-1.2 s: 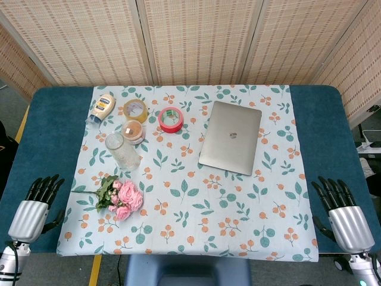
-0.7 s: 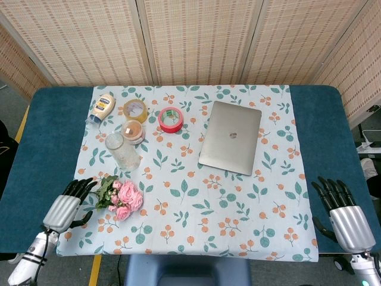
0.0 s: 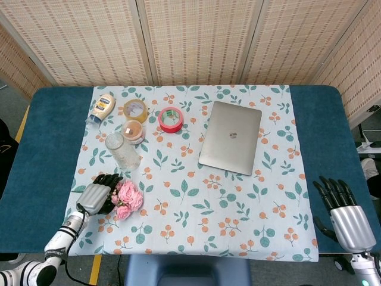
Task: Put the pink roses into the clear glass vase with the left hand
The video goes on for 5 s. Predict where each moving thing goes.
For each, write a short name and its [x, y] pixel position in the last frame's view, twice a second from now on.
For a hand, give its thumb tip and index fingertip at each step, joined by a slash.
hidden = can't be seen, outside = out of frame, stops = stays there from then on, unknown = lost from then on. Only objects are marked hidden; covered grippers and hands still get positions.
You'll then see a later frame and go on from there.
pink rose bouquet: [118, 197] [118, 197] [88, 172] [57, 121] [70, 99] [99, 107] [111, 127] [119, 140] [122, 140] [114, 144] [114, 145]
left robot hand: [111, 207]/[123, 178] [113, 200]/[105, 171] [88, 185]/[77, 159] [68, 142]/[50, 114] [82, 120]/[65, 94] [105, 127]/[92, 101] [111, 145]/[106, 109] [115, 160]/[109, 118] [121, 164]/[107, 132] [105, 166]/[96, 136] [75, 181]/[76, 152]
right robot hand: [314, 216]/[314, 182] [314, 216]/[314, 182] [314, 216]/[313, 182] [316, 216]/[315, 181] [319, 216]/[318, 180] [321, 214]/[321, 179] [320, 215]/[321, 179] [320, 217]/[320, 181] [319, 219]/[318, 182] stops

